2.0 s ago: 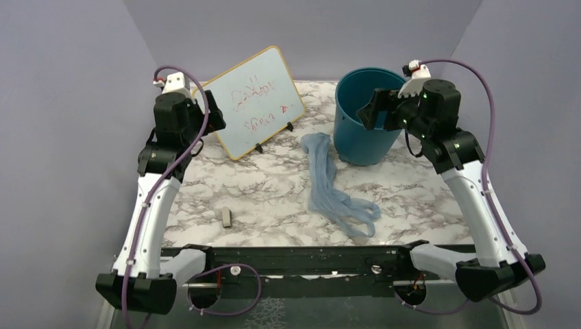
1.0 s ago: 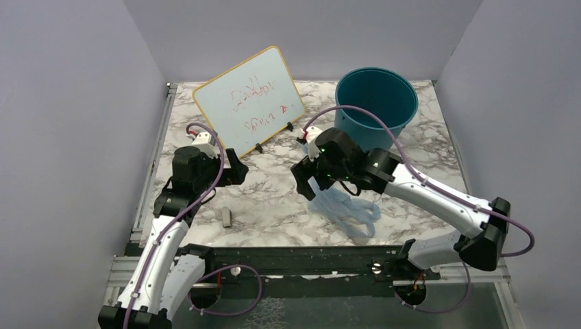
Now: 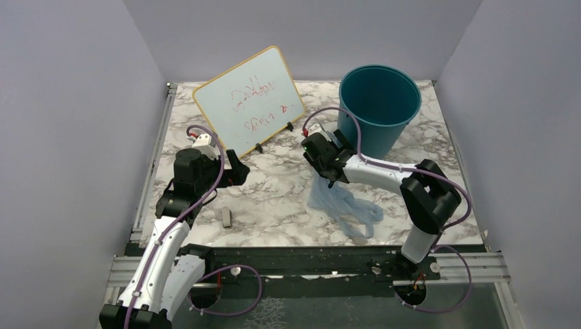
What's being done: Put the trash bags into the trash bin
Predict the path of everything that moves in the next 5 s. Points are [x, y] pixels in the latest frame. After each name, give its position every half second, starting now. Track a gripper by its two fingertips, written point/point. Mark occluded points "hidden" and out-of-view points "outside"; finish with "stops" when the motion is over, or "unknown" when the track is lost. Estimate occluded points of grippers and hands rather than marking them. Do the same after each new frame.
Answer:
light blue plastic trash bag: [336, 190] [341, 183] [338, 183] [338, 183] [338, 183] [338, 183] [338, 183] [338, 183] [336, 176] [314, 182] [310, 202]
teal trash bin: [379, 112] [387, 104] [387, 104] [394, 95] [401, 85] stops
small grey eraser: [227, 217] [227, 217] [227, 217] [227, 217] [227, 217] [227, 217] hidden hidden [210, 225] stops
robot's left gripper: [225, 170]/[249, 168] [225, 170]/[248, 168] [225, 170]/[248, 168] [225, 170]/[249, 168] [225, 170]/[249, 168] [249, 181]/[268, 180] [254, 209]/[274, 203] [229, 208]/[250, 196] [208, 201]/[228, 185] [241, 186]/[256, 178] [255, 186]/[267, 179]
robot's right gripper: [328, 162]/[349, 148] [330, 154]/[353, 143] [338, 154]/[365, 146] [358, 140]/[383, 141] [360, 124]/[383, 125] [343, 135]/[368, 134] [331, 172]/[351, 172] [332, 181]/[353, 179] [334, 182]/[340, 181] [314, 201]/[319, 199] [327, 177]/[349, 174]

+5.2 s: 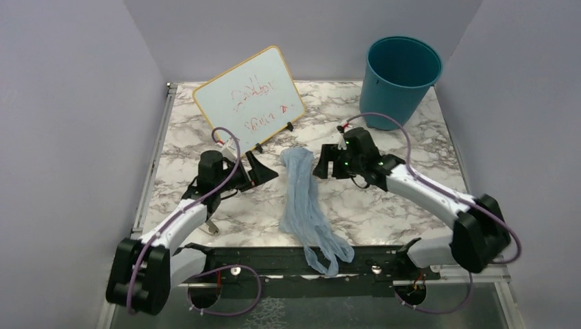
light blue plastic trash bag: [309, 210] [307, 204] [319, 208] [332, 217] [333, 212] [331, 208] [328, 214] [323, 209] [318, 198] stops
robot's left gripper: [263, 179]/[277, 173] [264, 181]/[279, 175] [256, 164]/[271, 158] [281, 181]/[296, 178] [308, 178]/[311, 177] [302, 170]/[302, 170] [306, 174]/[314, 173] [309, 182]/[309, 182] [281, 170]/[281, 170] [280, 177]/[282, 177] [272, 178]/[288, 178]
robot's right gripper: [314, 173]/[332, 172] [299, 162]/[299, 162] [323, 175]/[323, 175] [333, 187]/[333, 187] [332, 184]/[332, 184] [342, 170]/[342, 170] [334, 182]/[334, 182] [341, 182]/[341, 182] [356, 165]/[358, 165] [315, 173]/[325, 171] [317, 190]/[331, 185]

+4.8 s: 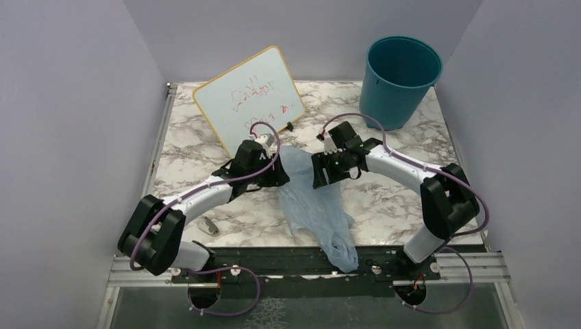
light blue plastic trash bag: [315, 202] [317, 202] [317, 202] [318, 198] [311, 187] [309, 185] [311, 210] [320, 214] [320, 215] [320, 210] [318, 196]
robot's left gripper: [278, 179]/[289, 179] [259, 174]/[279, 173] [255, 176]/[276, 174] [252, 182]/[274, 179] [238, 169]/[257, 162] [232, 164]/[252, 158] [264, 173]/[280, 171] [279, 165]/[295, 163] [309, 163]/[323, 163] [323, 166]/[324, 166] [280, 148]/[280, 148]
robot's right gripper: [314, 187]/[328, 182] [321, 185]/[334, 181] [311, 160]/[325, 160] [314, 156]/[314, 156] [306, 138]/[306, 138] [318, 141]/[318, 141] [339, 172]/[339, 172] [347, 181]/[347, 181] [346, 182]/[346, 182] [346, 180]/[346, 180] [359, 153]/[359, 153]

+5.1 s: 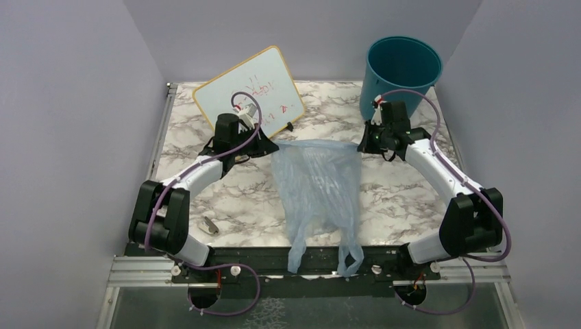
light blue plastic trash bag: [318, 193] [310, 195] [309, 193] [312, 178] [313, 153] [309, 164] [309, 165] [310, 165] [312, 159] [315, 160] [315, 169]
robot's left gripper: [277, 147]/[277, 147] [257, 163]/[277, 160] [262, 199]/[281, 195] [279, 180]/[279, 180] [256, 169]/[274, 167] [250, 183]/[270, 180] [251, 190]/[270, 186] [252, 191]/[271, 187] [259, 174]/[276, 174] [284, 176]/[296, 184] [293, 195]/[308, 203]
robot's right gripper: [360, 148]/[360, 149] [343, 156]/[359, 157] [329, 185]/[340, 187] [347, 165]/[347, 165] [352, 150]/[367, 152] [308, 185]/[313, 168] [298, 195]/[295, 179] [291, 185]/[290, 183] [300, 135]/[300, 135] [297, 146]/[297, 146] [290, 152]/[290, 152]

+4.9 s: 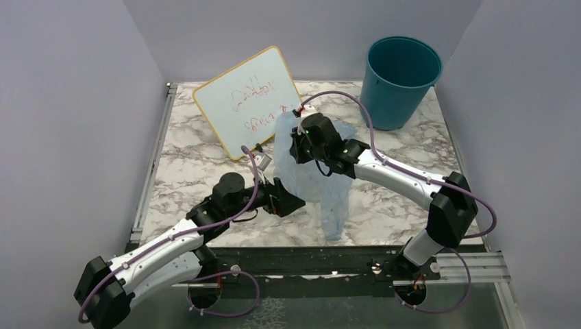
light blue plastic trash bag: [316, 168] [314, 175] [313, 179] [312, 182] [317, 184] stops
robot's left gripper: [291, 195]/[305, 202] [300, 199]/[312, 205] [297, 204]/[297, 204] [289, 210]/[289, 210] [295, 216]/[295, 216] [294, 216]/[294, 216] [294, 216]/[294, 216] [289, 215]/[298, 221] [290, 206]/[302, 214] [298, 202]/[304, 206] [301, 205]/[303, 206]
robot's right gripper: [291, 151]/[291, 151] [288, 156]/[288, 156] [303, 159]/[303, 159] [303, 179]/[318, 176] [284, 191]/[294, 197] [280, 194]/[288, 200] [277, 195]/[283, 199] [281, 187]/[281, 187] [279, 185]/[279, 185] stops

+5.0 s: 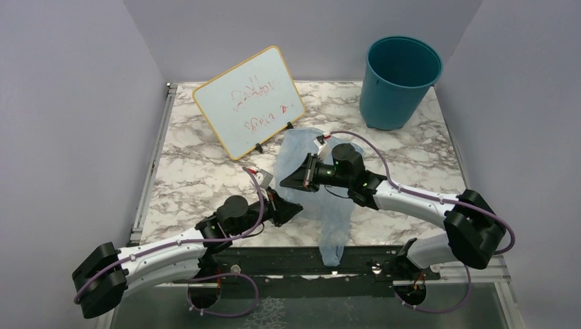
robot's left gripper: [301, 206]/[303, 207] [297, 208]/[297, 208] [290, 212]/[290, 212] [289, 213]/[289, 213] [288, 216]/[288, 216] [288, 217]/[288, 217] stops
robot's right gripper: [281, 183]/[282, 183] [299, 180]/[310, 178] [319, 226]/[334, 222] [324, 254]/[333, 252] [323, 257]/[329, 252] [312, 268]/[321, 257] [304, 270]/[311, 253] [293, 267]/[302, 249] [285, 259]/[291, 249] [292, 259]/[292, 258] [322, 196]/[322, 196]

